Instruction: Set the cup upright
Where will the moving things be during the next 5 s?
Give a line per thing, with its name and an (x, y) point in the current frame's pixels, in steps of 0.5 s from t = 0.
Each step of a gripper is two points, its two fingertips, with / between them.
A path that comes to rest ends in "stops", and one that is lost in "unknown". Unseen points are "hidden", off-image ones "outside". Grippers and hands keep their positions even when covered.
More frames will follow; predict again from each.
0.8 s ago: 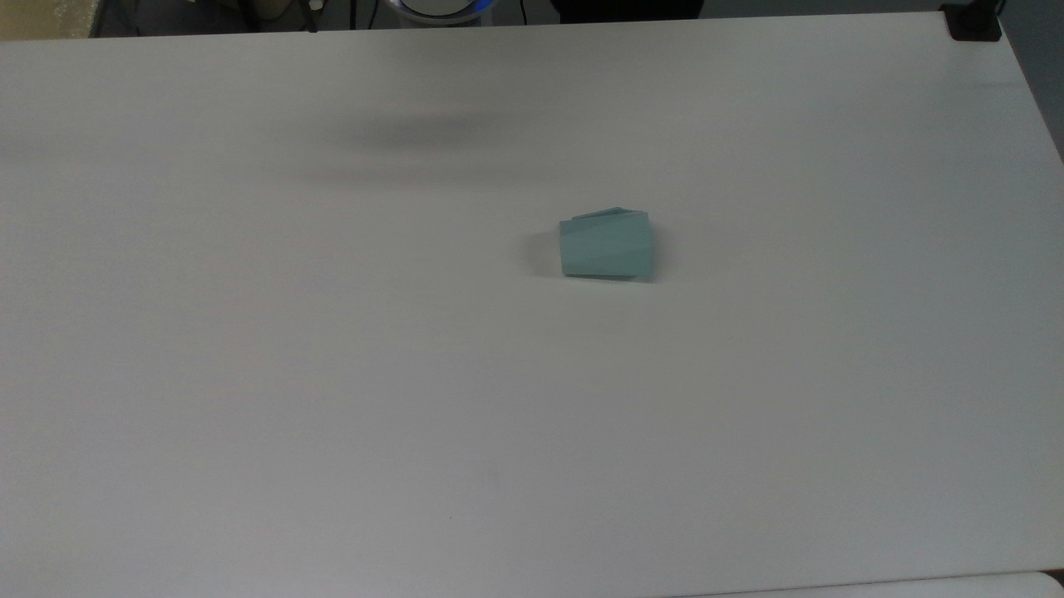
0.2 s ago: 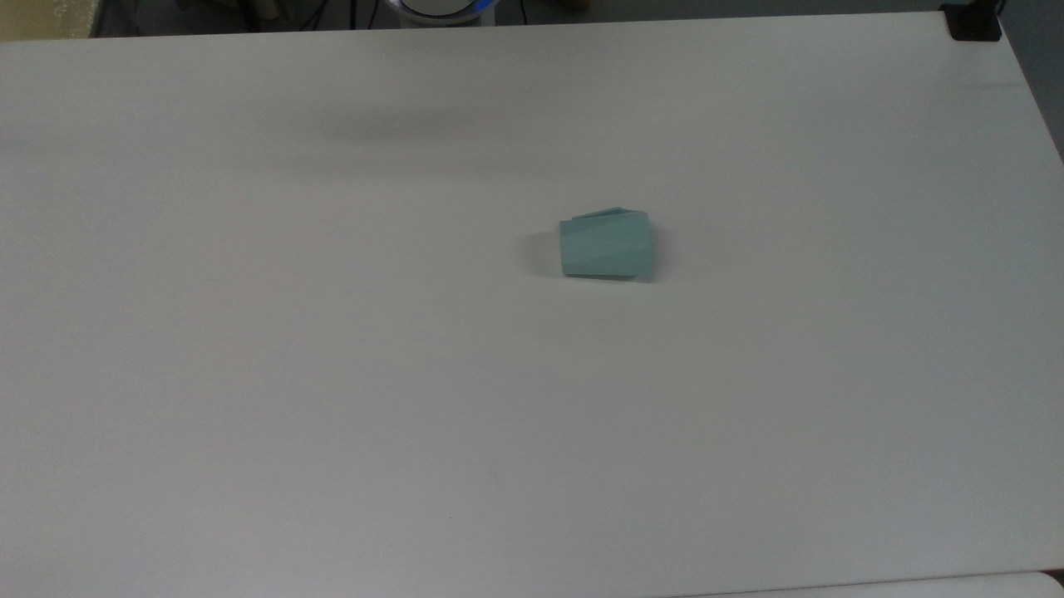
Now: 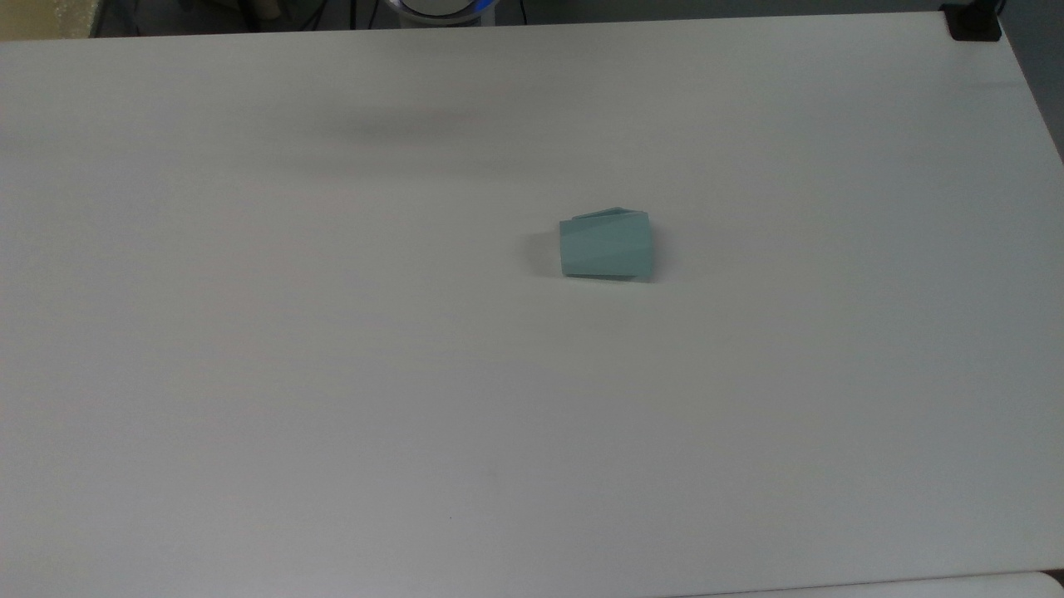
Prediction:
black two-finger gripper: outside (298, 7)/(399, 32) (448, 61)/(544, 91) (568, 115)/(654, 147) (619, 148)/(688, 182) (639, 173)/(695, 207) (637, 196)/(682, 229) (610, 211)/(650, 244) (588, 220)/(629, 254) (589, 230)/(618, 252) (597, 237)/(607, 246)

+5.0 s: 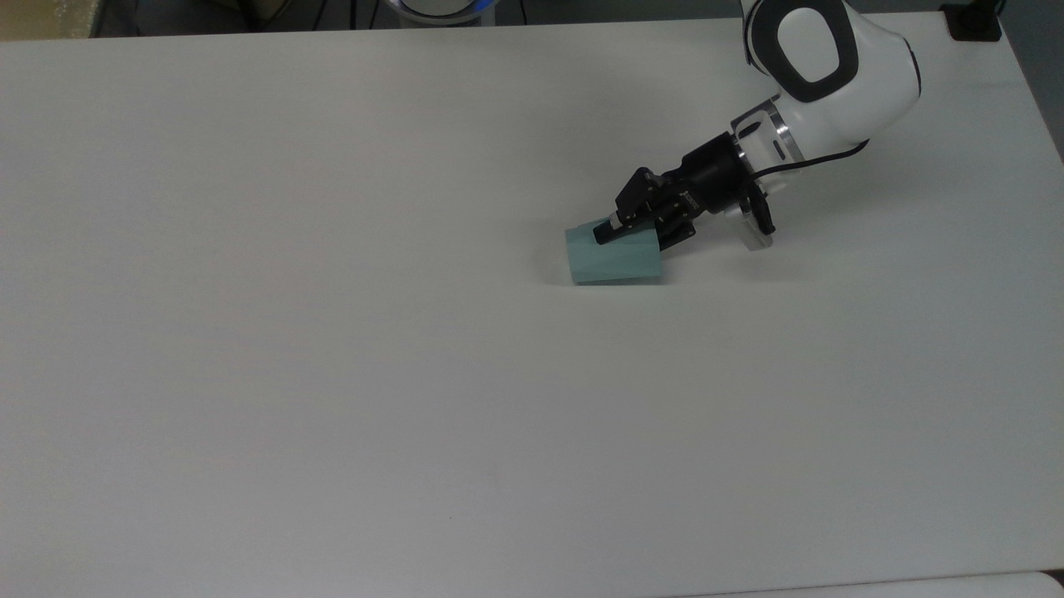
teal hexagonal cup: (614, 251) (625, 245) (631, 242) (588, 214) (477, 183) (379, 172) (377, 195) (385, 207) stops
black two-finger gripper: (597, 238)/(607, 246) (602, 233)/(611, 240) (603, 231)/(611, 237) (551, 206)/(561, 211) (436, 183)/(446, 187) (346, 177)/(354, 179) (349, 198)/(357, 200) (360, 211)/(368, 213) (344, 206)/(381, 216) (300, 139)/(369, 152) (256, 65)/(352, 80)

